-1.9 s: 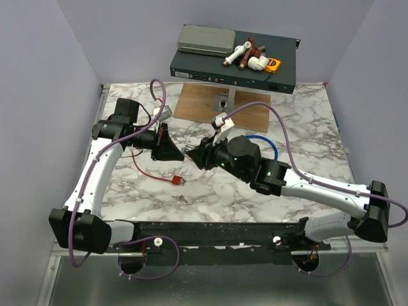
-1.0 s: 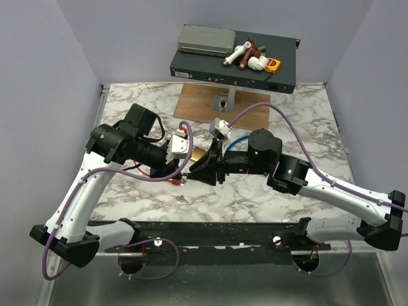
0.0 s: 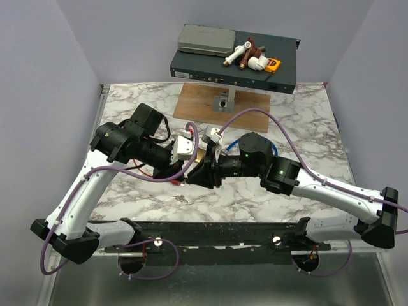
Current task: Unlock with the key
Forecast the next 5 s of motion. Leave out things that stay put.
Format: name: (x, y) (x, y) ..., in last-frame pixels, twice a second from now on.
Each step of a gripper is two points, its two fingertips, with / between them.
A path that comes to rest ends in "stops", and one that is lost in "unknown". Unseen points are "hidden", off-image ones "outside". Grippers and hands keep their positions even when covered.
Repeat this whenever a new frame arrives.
small silver key on ring: (185, 181) (185, 181) (185, 182) (186, 182) (188, 183) (198, 183) (218, 180) (232, 174) (232, 168) (232, 161) (234, 155)
robot's left gripper: (184, 180)/(184, 180) (184, 181)/(183, 182) (184, 180)/(184, 181) (184, 180)/(184, 181) (186, 181)/(185, 181) (183, 157)/(183, 184) (183, 151)/(183, 175) (196, 141)/(189, 160) (196, 145)/(186, 161) (199, 149)/(188, 163) (201, 155)/(193, 165)
robot's right gripper: (187, 180)/(188, 175) (188, 175)/(192, 166) (187, 183)/(189, 175) (186, 180)/(186, 179) (188, 180)/(188, 180) (200, 177)/(200, 177) (224, 182)/(224, 182) (235, 174)/(235, 174) (235, 162)/(235, 162) (236, 159)/(236, 159) (237, 156)/(237, 156)

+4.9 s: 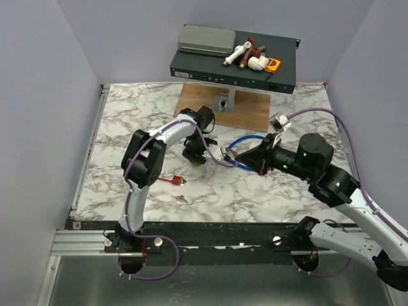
brass padlock: hidden (208, 186) (208, 188) (207, 189) (208, 189) hidden hidden hidden (190, 177) (190, 175) (189, 173)
small silver key on ring: (233, 156) (238, 153) (239, 153) (239, 152) (244, 149) (251, 143) (253, 142) (244, 149) (236, 156) (235, 157) (234, 159)
robot's left gripper: (199, 153)/(192, 162) (212, 179)/(205, 189) (219, 184)/(209, 201) (221, 187)/(211, 205) (222, 188)/(215, 200) (218, 174)/(210, 188) (207, 171)/(197, 189) (204, 174)/(193, 192) (196, 173)/(188, 188) (196, 177)/(188, 190) (199, 174)/(190, 192)
robot's right gripper: (237, 156)/(237, 156) (241, 152)/(241, 152) (240, 152)/(240, 152) (241, 153)/(241, 152) (244, 149)/(245, 149) (251, 144)/(251, 144) (262, 142)/(263, 142) (257, 150)/(257, 149) (239, 157)/(239, 157) stops

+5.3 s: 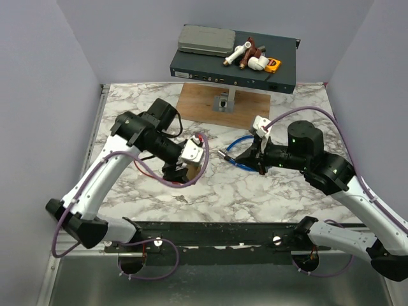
brass padlock: (189, 172) (193, 183) (196, 193) (193, 198) (190, 201) stops
robot's left gripper: (198, 167)/(191, 184) (205, 180)/(200, 191) (208, 188)/(205, 196) (205, 192)/(201, 201) (207, 196)/(201, 207) stops
robot's right gripper: (235, 159)/(235, 159) (236, 166)/(236, 166) (225, 180)/(225, 180) (224, 195)/(223, 195) (221, 195)/(221, 195) (220, 195)/(220, 195) stops

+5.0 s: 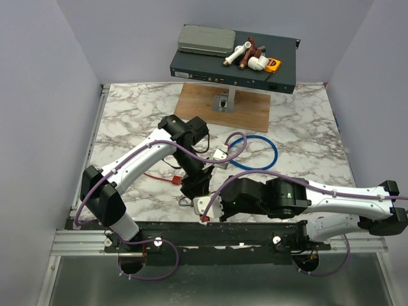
brass padlock: (190, 201) (190, 201) (189, 201) (189, 200) (188, 200) (187, 198) (185, 196) (183, 195) (182, 195) (184, 196) (187, 195)
robot's left gripper: (207, 195)/(202, 206) (207, 195)/(202, 205) (207, 194)/(202, 205) (207, 193)/(203, 204) (206, 194)/(202, 204) (203, 192)/(200, 203) (203, 188)/(202, 198) (201, 190)/(198, 200) (200, 188)/(196, 199) (201, 189)/(196, 200) (204, 192)/(199, 203)
robot's right gripper: (217, 196)/(217, 196) (217, 197)/(217, 197) (217, 197)/(217, 197) (217, 197)/(217, 197) (215, 198)/(215, 198) (212, 198)/(212, 198) (212, 195)/(212, 195) (209, 195)/(209, 195) (207, 195)/(207, 195) stops

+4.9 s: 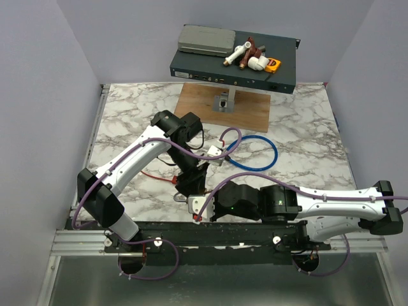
brass padlock: (185, 196) (195, 188) (205, 179) (208, 180) (211, 180) (214, 180) (214, 180) hidden hidden (214, 180) (214, 180)
small silver key on ring: hidden hidden hidden hidden hidden (211, 179) (194, 179) (190, 183) (191, 185) (197, 182) (200, 177)
robot's left gripper: (204, 192)/(199, 203) (207, 187)/(203, 198) (217, 172)/(218, 182) (217, 167)/(222, 177) (218, 167)/(224, 183) (195, 140)/(198, 164) (190, 164)/(187, 184) (190, 177)/(187, 188) (191, 186)/(190, 187) (194, 185)/(194, 185) (198, 177)/(197, 177)
robot's right gripper: (205, 195)/(205, 195) (209, 193)/(209, 193) (218, 192)/(218, 191) (228, 188)/(228, 187) (225, 183)/(225, 182) (213, 178)/(213, 177) (194, 175)/(194, 175) (188, 176)/(188, 176) (187, 180)/(187, 179) (197, 177)/(201, 167) (201, 176)/(206, 165)

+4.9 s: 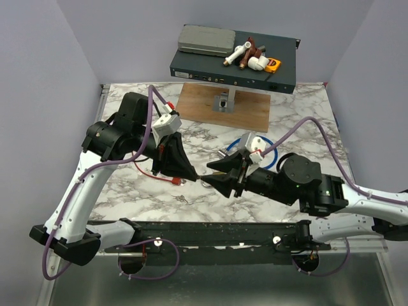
small silver key on ring: (200, 178) (199, 176) (197, 174) (198, 171) (196, 181) (197, 180) (198, 180) (198, 184) stops
robot's left gripper: (198, 177)/(197, 177) (198, 175)/(198, 176) (198, 174)/(198, 174) (201, 168)/(197, 176) (200, 155)/(195, 175) (197, 168)/(193, 184) (196, 175)/(194, 180) (196, 178)/(196, 178) stops
robot's right gripper: (201, 176)/(206, 164) (197, 172)/(197, 170) (197, 171)/(198, 169) (199, 169)/(199, 169) (197, 177)/(197, 177) (199, 178)/(199, 177) (200, 177)/(200, 177) (197, 178)/(198, 175) (202, 180)/(208, 168) (197, 178)/(202, 166) (195, 185)/(198, 172)

